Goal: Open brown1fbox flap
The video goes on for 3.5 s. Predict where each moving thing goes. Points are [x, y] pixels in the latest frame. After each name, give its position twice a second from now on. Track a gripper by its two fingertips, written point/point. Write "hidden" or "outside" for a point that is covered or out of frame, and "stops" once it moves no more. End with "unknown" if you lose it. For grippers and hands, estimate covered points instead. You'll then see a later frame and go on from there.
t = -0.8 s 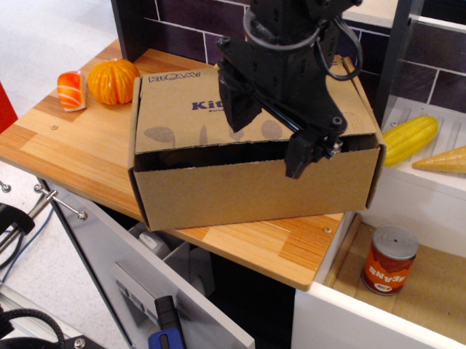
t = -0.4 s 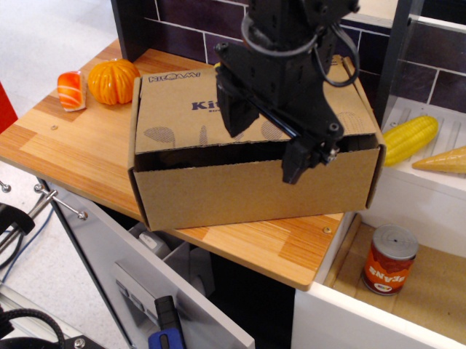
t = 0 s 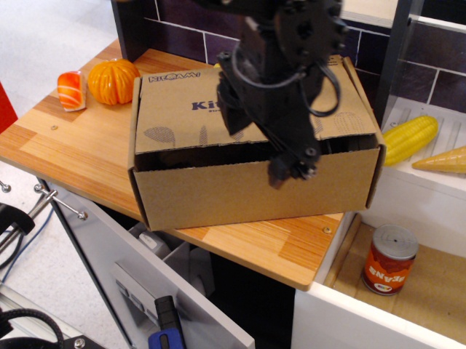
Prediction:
brown cardboard box: [255, 144] [255, 144] [255, 144] [255, 144] [257, 135] [257, 120] [253, 106] [249, 103]
black robot gripper: [231, 135]/[275, 187] [222, 127]/[257, 182] [222, 121]/[250, 173] [222, 116]/[244, 165] [230, 79]/[245, 113] [233, 28]/[242, 51] outside outside

